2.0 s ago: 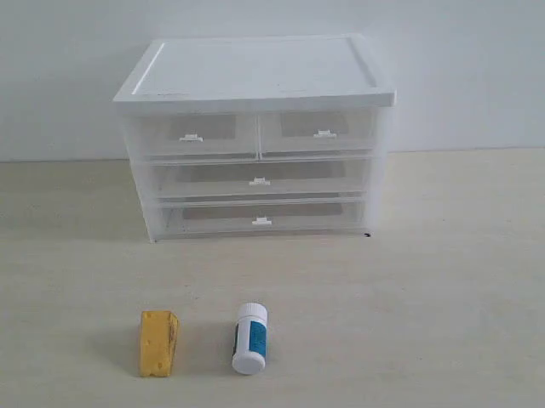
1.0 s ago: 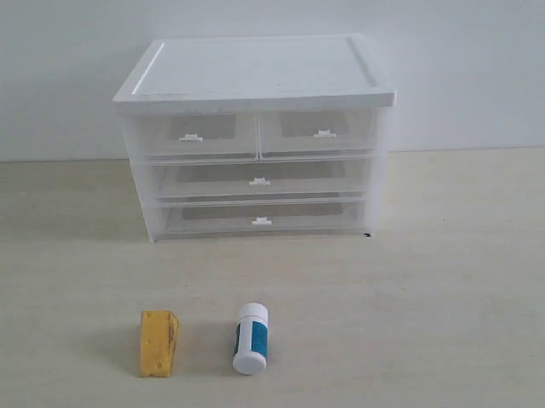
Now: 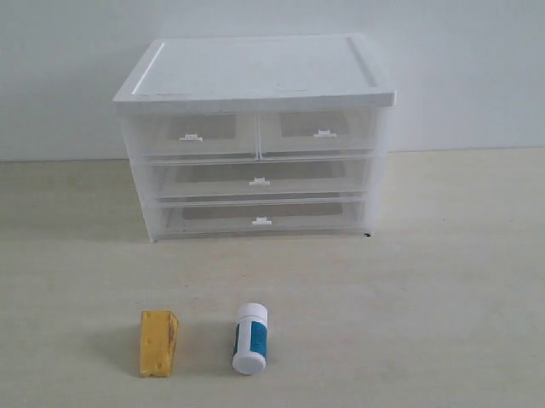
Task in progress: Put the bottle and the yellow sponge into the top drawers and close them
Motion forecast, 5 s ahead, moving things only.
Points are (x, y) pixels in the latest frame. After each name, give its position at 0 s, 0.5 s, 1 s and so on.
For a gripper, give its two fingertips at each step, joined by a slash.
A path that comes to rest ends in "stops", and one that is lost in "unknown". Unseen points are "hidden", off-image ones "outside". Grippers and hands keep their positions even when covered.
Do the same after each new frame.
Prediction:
robot's left gripper: outside (24, 13)/(27, 14) (139, 137)/(141, 138) (154, 123)/(156, 124) (159, 131)/(161, 133) (161, 125)/(163, 126) stops
robot's right gripper: outside outside outside outside outside (394, 115)/(420, 125) (331, 116)/(345, 139) (335, 114)/(351, 137) (318, 121)/(337, 143) (325, 131)/(332, 137) (316, 137)/(318, 139)

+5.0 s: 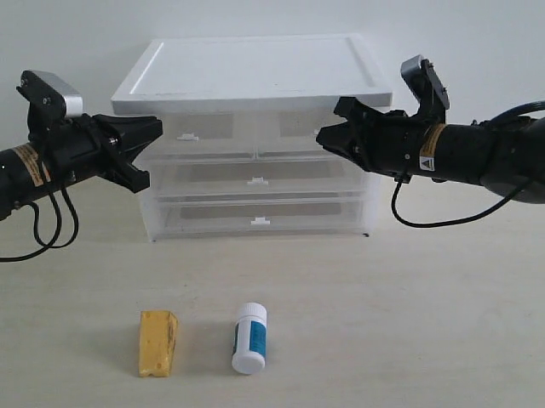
robot's right gripper: (316, 137)/(318, 139) (307, 148)/(308, 150) (371, 144)/(372, 145) (336, 157)/(341, 169) (304, 139)/(319, 164) (317, 192)/(337, 190) (327, 218)/(338, 178) (304, 194)/(314, 158) (337, 150)/(368, 146) (320, 131)/(338, 152) (319, 129)/(335, 149)

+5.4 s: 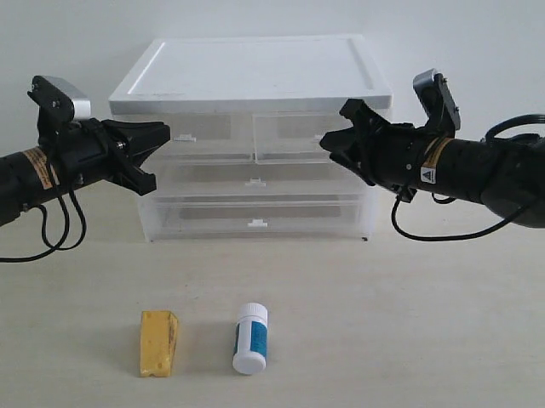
white bottle with blue label: (250, 338) (250, 338) (250, 338) (250, 338) (250, 338) (250, 338) (250, 338) (247, 341) (237, 341) (217, 362) (280, 171)
small clear plastic drawer: (316, 136) (315, 137) (316, 147) (317, 156) (318, 169) (321, 168) stops
robot's right gripper: (321, 142)/(328, 152) (313, 147)/(314, 149) (313, 167)/(314, 168) (312, 186)/(313, 187) (319, 212)/(319, 213) (296, 228)/(321, 242) (250, 345)/(291, 328) (208, 336)/(253, 318) (219, 352)/(257, 336) (193, 386)/(220, 367) (217, 232)/(250, 211)

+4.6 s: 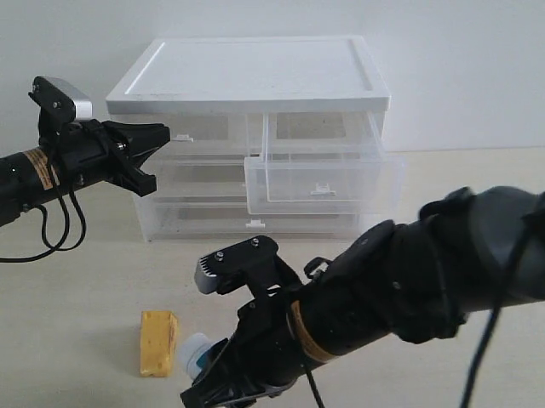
white bottle with blue label: (212, 369) (297, 122) (323, 110) (316, 151) (312, 168) (312, 169) (313, 167) (311, 150) (309, 136) hidden (309, 133)
small clear plastic drawer: (322, 167) (322, 167) (322, 167) (322, 167) (322, 167) (322, 167) (323, 163) (319, 150) (315, 140) stops
robot's right gripper: (194, 392)/(221, 373) (259, 150)/(294, 131) (309, 130)/(326, 97) (316, 137)/(328, 104) (306, 139)/(323, 92) (296, 113)/(344, 91) (305, 216)/(327, 207) (323, 176)/(325, 175) (324, 114)/(324, 113) (303, 123)/(304, 123) (322, 156)/(323, 156)

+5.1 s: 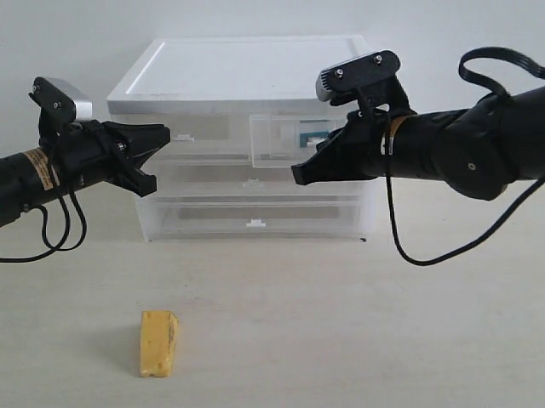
small clear plastic drawer: (185, 137) (193, 137) (193, 137) (193, 137) (193, 137) (193, 137) (193, 137) (193, 138) (192, 142) (191, 145) (188, 150)
robot's left gripper: (168, 131)/(169, 132) (168, 132)/(169, 133) (169, 131)/(171, 132) (180, 127)/(199, 176) (191, 127)/(204, 164) (191, 133)/(199, 149) (189, 129)/(194, 141) (196, 136)/(197, 140) (199, 140)/(200, 144) (196, 155)/(197, 159) (191, 168)/(192, 173)
robot's right gripper: (319, 152)/(319, 152) (309, 146)/(309, 146) (300, 168)/(300, 168) (338, 150)/(338, 149) (341, 141)/(341, 141) stops

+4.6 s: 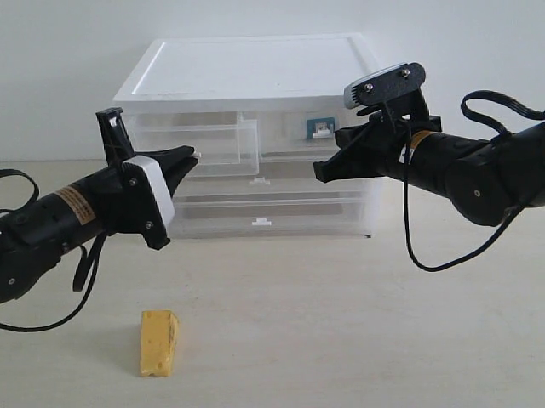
small clear plastic drawer: (191, 145) (187, 151) (186, 152) (186, 151) (186, 151) (186, 150) (185, 150) (185, 156) (186, 161) stops
robot's left gripper: (196, 156)/(197, 160) (190, 173)/(192, 177) (211, 209)/(211, 212) (171, 150)/(191, 201) (180, 139)/(193, 172) (183, 149)/(193, 182) (182, 153)/(187, 166) (180, 173)/(181, 177) (191, 181)/(192, 185) (194, 208)/(194, 211) (148, 189)/(153, 193)

